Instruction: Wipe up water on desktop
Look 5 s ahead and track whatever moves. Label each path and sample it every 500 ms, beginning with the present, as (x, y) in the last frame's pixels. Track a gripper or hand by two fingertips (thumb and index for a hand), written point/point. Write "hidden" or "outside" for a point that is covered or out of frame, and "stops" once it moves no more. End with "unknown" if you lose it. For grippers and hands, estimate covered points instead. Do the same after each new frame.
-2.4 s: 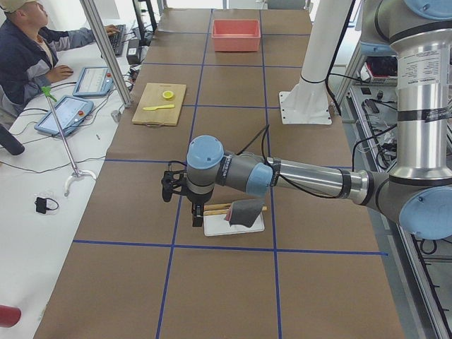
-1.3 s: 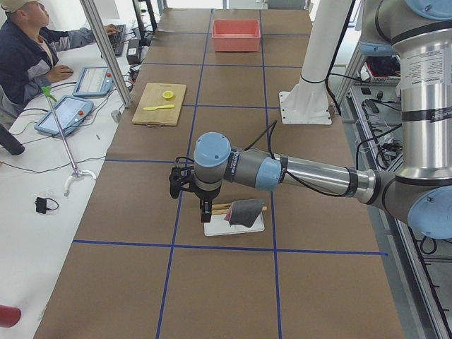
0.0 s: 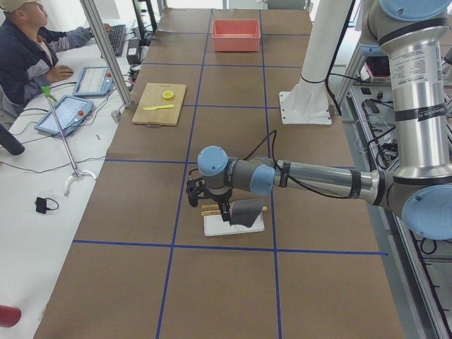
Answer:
dark grey cloth: (244, 213) (244, 213) (244, 213) (244, 213) (244, 210) (242, 204) (240, 197) (227, 154) (220, 127) (218, 110) (215, 93)
human hand on the right: (108, 31)/(113, 28) (99, 42)/(105, 40) (96, 47)/(101, 45) (96, 47)/(102, 45) (95, 46)/(101, 44) (93, 46)/(99, 43) (92, 46)/(98, 43) (92, 46)/(99, 44) outside outside outside
robot's left gripper: (229, 217)/(224, 195) (237, 219)/(233, 200) (239, 219)/(235, 202) (238, 213)/(236, 208) (237, 211)/(237, 209) (237, 203)/(237, 203) (235, 188)/(235, 188) (218, 147)/(218, 146) (219, 103)/(219, 103) (217, 87)/(217, 87) (213, 79)/(213, 79)
robot's right gripper: outside outside outside outside outside outside outside outside (223, 8)/(221, 5) (220, 26)/(219, 23) (220, 46)/(220, 43)

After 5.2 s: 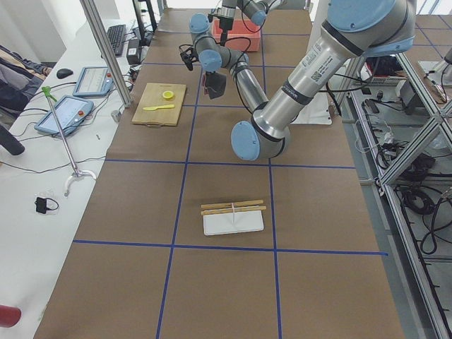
dark grey cloth: (214, 84) (215, 80) (215, 77) (217, 74) (218, 72) (219, 73) (220, 72) (220, 71) hidden hidden hidden
robot's left gripper: (209, 75)/(209, 74) (206, 69)/(206, 68) (210, 67)/(209, 67) (212, 64)/(212, 64) (213, 63)/(213, 62) (213, 62)/(213, 62) (214, 63)/(212, 60) (216, 66)/(206, 54) (207, 67)/(196, 53) (205, 72)/(193, 57) (205, 72)/(193, 58)
robot's right gripper: (222, 53)/(222, 50) (225, 64)/(225, 60) (227, 68)/(224, 63) (226, 68)/(222, 64) (225, 69)/(223, 66) (224, 67)/(224, 67) (224, 65)/(224, 65) (228, 61)/(227, 61) (239, 71)/(239, 71) (245, 73)/(246, 73) (243, 60)/(243, 59)

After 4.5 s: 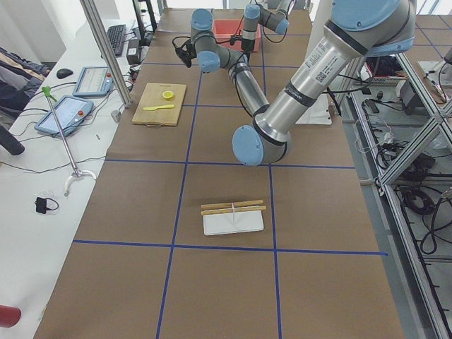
dark grey cloth: hidden hidden (244, 82) (243, 85) (241, 86) (241, 78) (240, 71) (245, 93) (240, 73) (235, 48) (232, 32)
human hand on the left: outside outside outside outside outside outside outside (44, 56)/(51, 59) (52, 60)/(59, 64) (62, 64)/(68, 68) (68, 66)/(73, 71)
robot's left gripper: (205, 72)/(193, 58) (205, 72)/(193, 58) (198, 83)/(186, 68) (185, 115)/(178, 97) (179, 147)/(178, 127) (175, 172)/(178, 152) (173, 182)/(180, 162) (172, 187)/(180, 167) (170, 191)/(178, 170) (169, 189)/(177, 168) (170, 188)/(178, 167)
robot's right gripper: (245, 72)/(245, 72) (243, 60)/(243, 59) (243, 72)/(243, 72) (246, 91)/(246, 90) (242, 73)/(242, 73) (240, 57)/(240, 57) (245, 75)/(245, 74) (248, 93)/(248, 92) (246, 71)/(246, 70) (239, 43)/(239, 43) (232, 17)/(233, 17)

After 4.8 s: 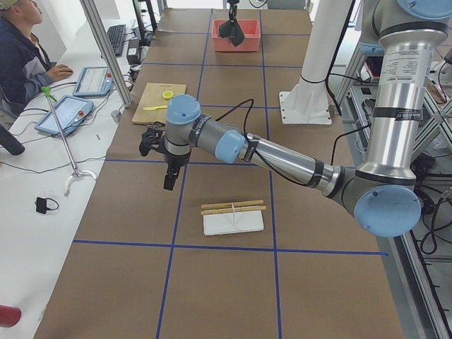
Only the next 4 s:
human hand on the left: (68, 66)/(73, 71) (68, 66)/(73, 71) (68, 66)/(73, 71) (68, 66)/(73, 71) (68, 66)/(73, 71) (68, 67)/(73, 71) (64, 66)/(70, 70) (54, 63)/(59, 66) (43, 59)/(48, 62)
human hand on the right: outside outside outside outside (83, 31)/(91, 29) (100, 32)/(108, 30) (112, 32)/(119, 30) outside outside
robot's left gripper: (170, 188)/(178, 167) (170, 188)/(178, 167) (170, 188)/(178, 166) (178, 193)/(185, 171) (189, 201)/(197, 179) (202, 218)/(208, 195) (205, 218)/(210, 194) (203, 216)/(209, 192) (203, 205)/(209, 182)
robot's right gripper: (233, 25)/(233, 25) (233, 9)/(233, 8) (234, 10)/(234, 6) (233, 9)/(233, 3) stops

